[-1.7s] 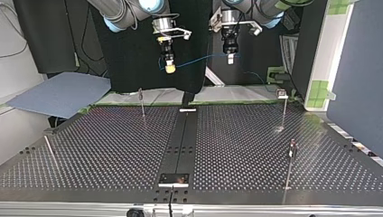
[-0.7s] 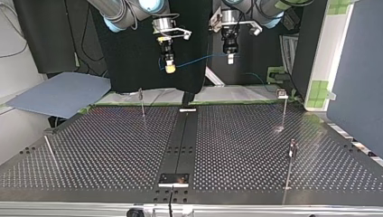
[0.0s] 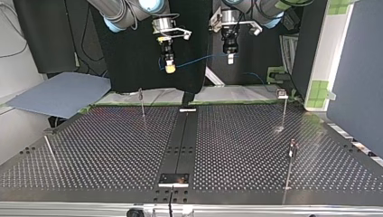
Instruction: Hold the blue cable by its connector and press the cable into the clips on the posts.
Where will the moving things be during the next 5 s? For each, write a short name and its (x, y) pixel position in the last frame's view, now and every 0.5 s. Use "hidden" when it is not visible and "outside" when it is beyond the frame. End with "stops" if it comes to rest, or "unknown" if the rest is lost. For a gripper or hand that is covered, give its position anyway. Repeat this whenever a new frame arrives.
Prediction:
blue cable: (214, 56) (214, 56) (214, 56) (214, 56) (215, 55) (217, 53) (218, 53) (218, 52) (220, 53) (222, 59) (225, 68)
robot's left gripper: (230, 62) (230, 62) (230, 62) (230, 62) (230, 62) (231, 62) (231, 62) (233, 59) (234, 58) (240, 60) (247, 71)
robot's right gripper: (171, 69) (171, 69) (171, 69) (171, 69) (171, 69) (178, 61) (178, 60) (178, 60) (178, 62) (179, 77) (183, 90)

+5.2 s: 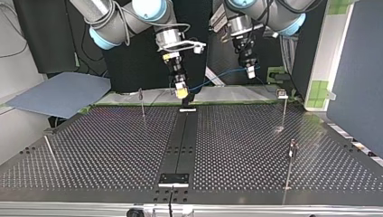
blue cable: (226, 73) (232, 85) (241, 91) (254, 106) (263, 121) (266, 127) (267, 125) (267, 131) (266, 135) (264, 137) (263, 138)
robot's left gripper: (251, 75) (269, 92) (284, 100) (299, 119) (317, 139) (321, 148) (321, 147) (320, 151) (324, 152) (323, 154) (323, 158)
robot's right gripper: (183, 93) (185, 97) (190, 105) (195, 116) (196, 125) (195, 129) (200, 127) (194, 130) (188, 133) (179, 137) (169, 141)

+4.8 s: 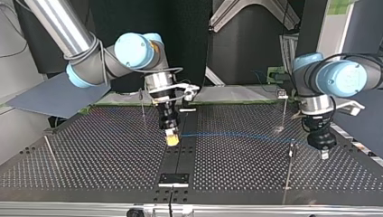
blue cable: (263, 138) (263, 139) (263, 139) (263, 140) (263, 140) (263, 140) (263, 142) (263, 145) (263, 148) (265, 146) (267, 141)
robot's left gripper: (325, 157) (324, 161) (326, 171) (330, 177) (327, 177) (326, 175) (323, 168) (326, 159) (306, 134) (310, 121) (305, 117)
robot's right gripper: (175, 138) (164, 143) (165, 154) (168, 156) (170, 164) (172, 164) (172, 163) (173, 162) (176, 160) (184, 155) (187, 151)

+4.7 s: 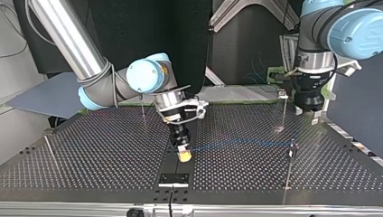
robot's left gripper: (308, 118) (304, 119) (306, 124) (306, 124) (311, 137) (306, 138) (305, 138) (304, 137) (300, 137) (299, 137) (297, 135)
robot's right gripper: (186, 153) (189, 150) (191, 147) (194, 144) (188, 143) stops

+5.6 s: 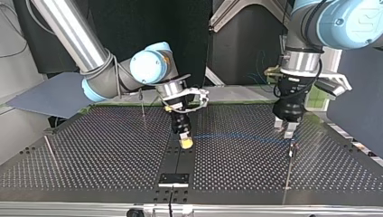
robot's left gripper: (284, 130) (279, 128) (276, 127) (273, 125) (270, 122) (269, 122) (265, 116) (252, 107) (243, 107) (231, 106) (226, 106)
robot's right gripper: (187, 141) (185, 131) (183, 126) (183, 121) (182, 117) (182, 115) stops

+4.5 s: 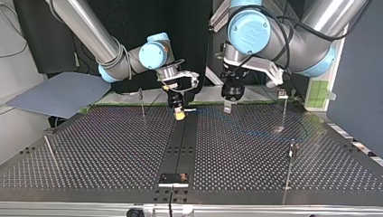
robot's left gripper: (231, 106) (226, 106) (222, 105) (221, 104) (218, 105) (214, 107) (214, 109) (215, 109) (216, 110) (215, 112) (218, 117)

